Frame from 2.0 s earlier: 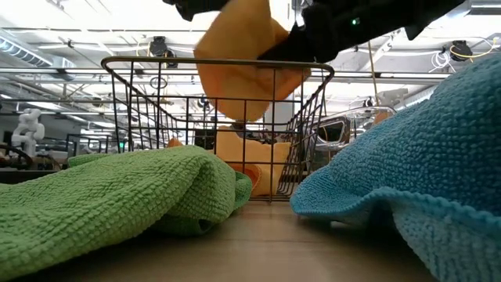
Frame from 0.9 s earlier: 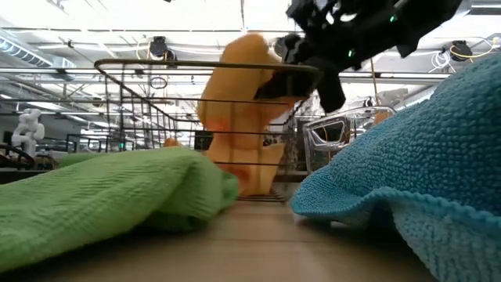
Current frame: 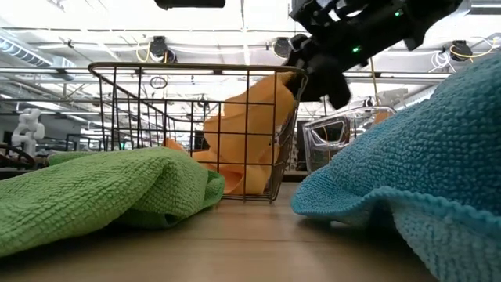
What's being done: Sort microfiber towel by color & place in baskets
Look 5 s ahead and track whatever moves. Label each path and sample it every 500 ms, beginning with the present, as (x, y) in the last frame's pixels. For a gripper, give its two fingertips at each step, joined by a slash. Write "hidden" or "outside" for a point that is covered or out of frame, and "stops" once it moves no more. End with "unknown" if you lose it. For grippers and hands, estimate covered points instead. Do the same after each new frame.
orange towel: (250, 122) (253, 128) (250, 134) (247, 139) (243, 145) (241, 150) stops
robot's left gripper: (226, 3)/outside (244, 18)/(246, 8) (270, 86)/(274, 83) (247, 129)/(250, 130) (239, 102)/(241, 101) (250, 113)/(249, 112) (247, 164)/(247, 164) (233, 114)/(233, 113) (222, 105)/(225, 105) (217, 112)/(220, 112) (222, 118)/(227, 117)
robot's right gripper: (264, 100)/(263, 89) (281, 81)/(277, 76) (300, 53)/(296, 55) (317, 60)/(312, 64) (327, 60)/(319, 65) (331, 49)/(321, 57) (332, 51)/(322, 58) (337, 59)/(326, 65) (342, 77)/(331, 82) (342, 77)/(330, 82) (338, 78)/(329, 81)

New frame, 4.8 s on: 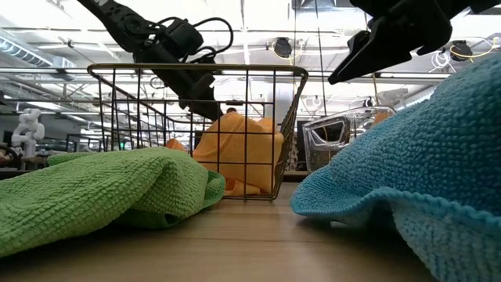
green towel: (96, 197) (96, 197) (96, 197) (96, 197) (96, 197) (97, 197) (99, 198) (103, 196) (112, 135) (150, 50) (203, 32)
robot's left gripper: (220, 120)/(223, 119) (223, 118)/(228, 117) (224, 114)/(231, 112) (207, 119)/(212, 115) (166, 52)/(158, 34) (69, 40)/outside (72, 177)/(33, 173) (49, 264)/(19, 277) (52, 82)/(50, 81) outside outside
robot's right gripper: (338, 78)/(329, 81) (338, 78)/(329, 81) (336, 77)/(328, 79) (342, 86)/(333, 87) (344, 88)/(335, 89) (341, 85)/(333, 87) (337, 78)/(329, 81) (337, 78)/(329, 81) (343, 70)/(333, 76) (353, 12)/(336, 31) outside

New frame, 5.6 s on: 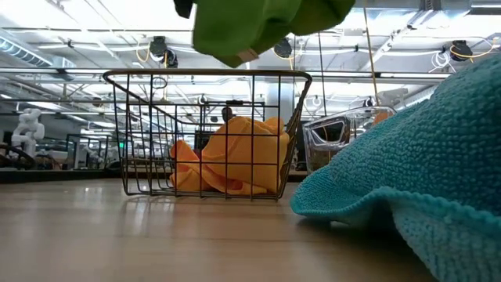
green towel: (266, 12) (276, 13) (276, 13) (277, 13) (307, 29) (352, 55) (376, 110) (381, 134) (385, 153) (385, 152) (393, 155)
robot's right gripper: outside outside outside/(304, 6) outside outside (366, 40)/(366, 40) (383, 83)/(383, 83) (388, 116)/(388, 116) (393, 138)/(393, 138) (402, 123)/(403, 128) (418, 120)/(420, 126)

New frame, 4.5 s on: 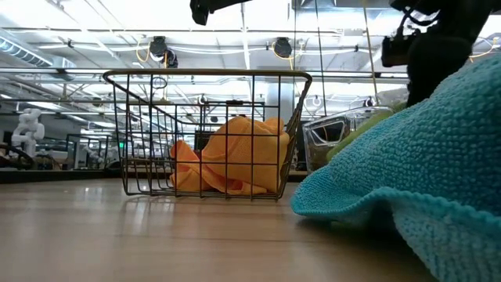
green towel: (385, 152) (393, 155) (406, 145) hidden hidden hidden hidden hidden hidden hidden hidden
robot's right gripper: (402, 123)/(403, 128) (418, 120)/(420, 126) (420, 99)/(423, 110) (416, 89)/(418, 102) (411, 131)/(412, 131) (404, 154)/(404, 154) (399, 135)/(399, 134) (414, 63)/(404, 82) (478, 63)/(432, 92) outside/(451, 125) outside/(457, 183)

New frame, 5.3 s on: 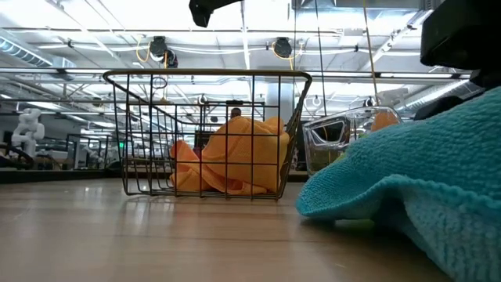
blue towel: (432, 183) (433, 145) (423, 69) (418, 54) (412, 40) (407, 25) (409, 25) (404, 14) (401, 2) hidden hidden
robot's right gripper: outside/(492, 219) (488, 122)/(487, 123) (424, 19)/(424, 19) outside outside outside outside outside outside outside outside

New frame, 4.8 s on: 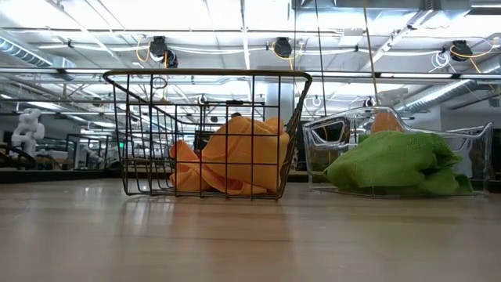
robot's left gripper: outside outside outside outside outside outside outside outside outside (256, 69)/(262, 74) (226, 104)/(228, 106)
robot's right gripper: outside outside outside outside outside outside outside outside outside outside (495, 7)/(495, 8)

